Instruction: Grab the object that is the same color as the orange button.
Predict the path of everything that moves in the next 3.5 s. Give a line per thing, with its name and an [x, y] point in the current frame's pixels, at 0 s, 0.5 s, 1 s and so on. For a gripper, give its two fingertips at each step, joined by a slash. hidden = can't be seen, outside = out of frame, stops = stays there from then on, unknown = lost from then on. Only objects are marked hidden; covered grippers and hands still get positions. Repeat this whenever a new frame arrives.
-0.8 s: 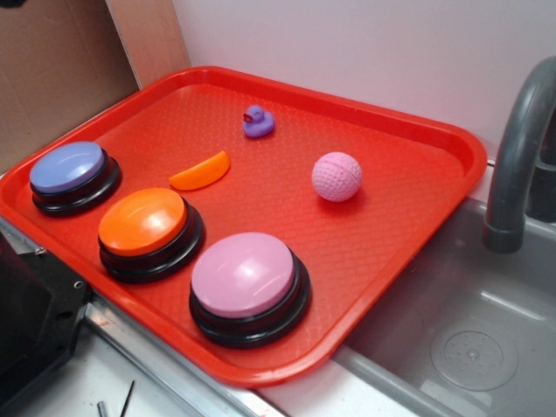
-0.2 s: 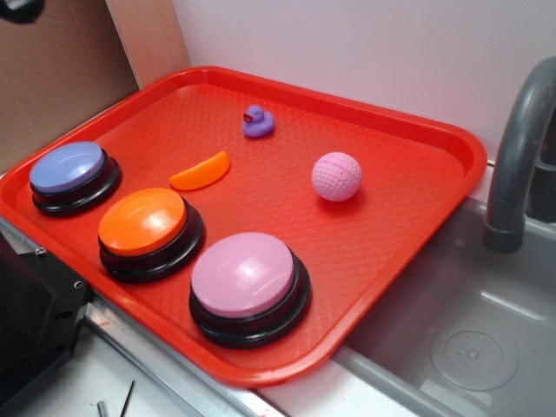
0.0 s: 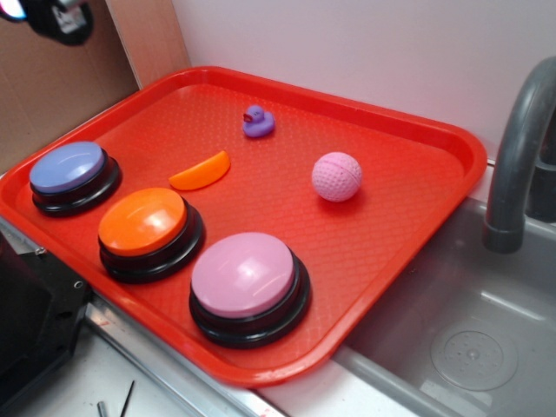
orange plastic fruit slice: [201, 172] [201, 172] [201, 172] [201, 172] [202, 174] [201, 175] [197, 168] [166, 129]
pink golf ball: [336, 176] [336, 176] [336, 176] [336, 176] [336, 177] [332, 179] [324, 177] [333, 178]
robot's right gripper: [27, 14]/[73, 29] [106, 62]/[149, 81] [155, 115]/[198, 136] [176, 162]/[217, 186] [183, 175]/[223, 196] [199, 169]/[231, 185] [206, 168]/[227, 178] [178, 136]/[198, 143]

